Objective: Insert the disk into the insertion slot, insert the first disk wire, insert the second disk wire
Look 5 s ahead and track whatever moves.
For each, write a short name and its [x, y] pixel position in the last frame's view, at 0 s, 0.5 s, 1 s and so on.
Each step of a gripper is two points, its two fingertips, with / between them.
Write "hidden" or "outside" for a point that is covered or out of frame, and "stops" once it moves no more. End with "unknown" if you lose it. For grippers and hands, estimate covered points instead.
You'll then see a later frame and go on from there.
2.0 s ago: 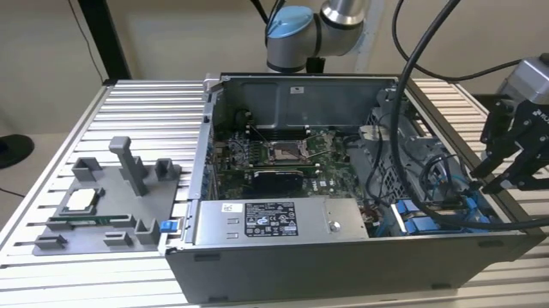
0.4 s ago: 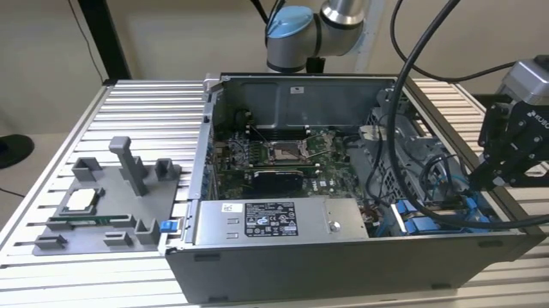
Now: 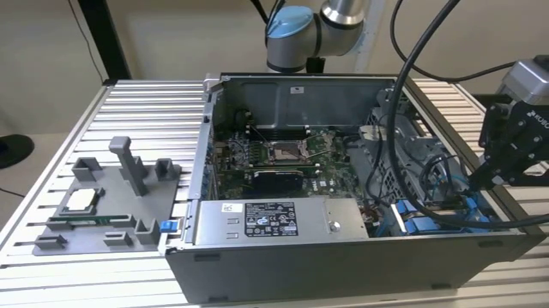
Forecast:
black disk cable with blue connector: [449, 178] [449, 179] [448, 177] [448, 174] [439, 172] [431, 169] [424, 168] [426, 169] [427, 170] stops
gripper: [471, 164]/[494, 196] [477, 183]/[477, 183] [480, 178]/[480, 178] [479, 171]/[479, 171] [466, 170]/[466, 170] [450, 171]/[450, 171] [438, 173]/[438, 173] [439, 173]/[439, 173] [446, 177]/[446, 177] [448, 181]/[448, 181] [450, 183]/[450, 183]

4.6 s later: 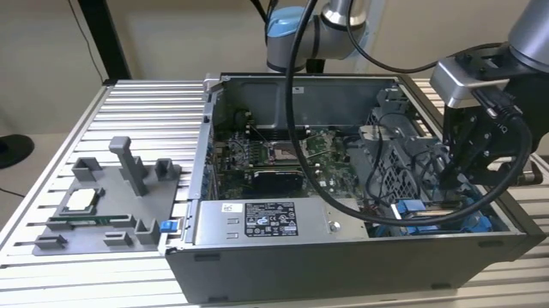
gripper: [448, 181]/[448, 181] [450, 183]/[450, 183] [449, 183]/[449, 183] [448, 187]/[448, 187] [447, 189]/[447, 189] [448, 190]/[448, 190] stops

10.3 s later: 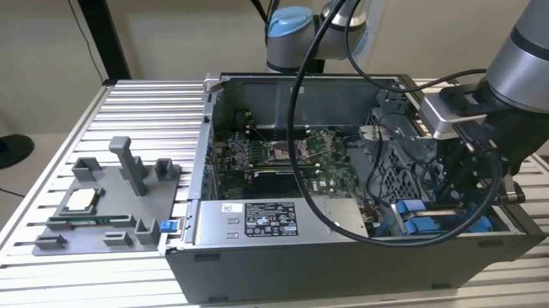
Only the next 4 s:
gripper: [444, 196]/[444, 196] [443, 196]/[443, 196] [442, 199]/[442, 199] [441, 199]/[441, 199] [430, 170]/[462, 222] [434, 163]/[468, 215] [440, 154]/[476, 206] stops

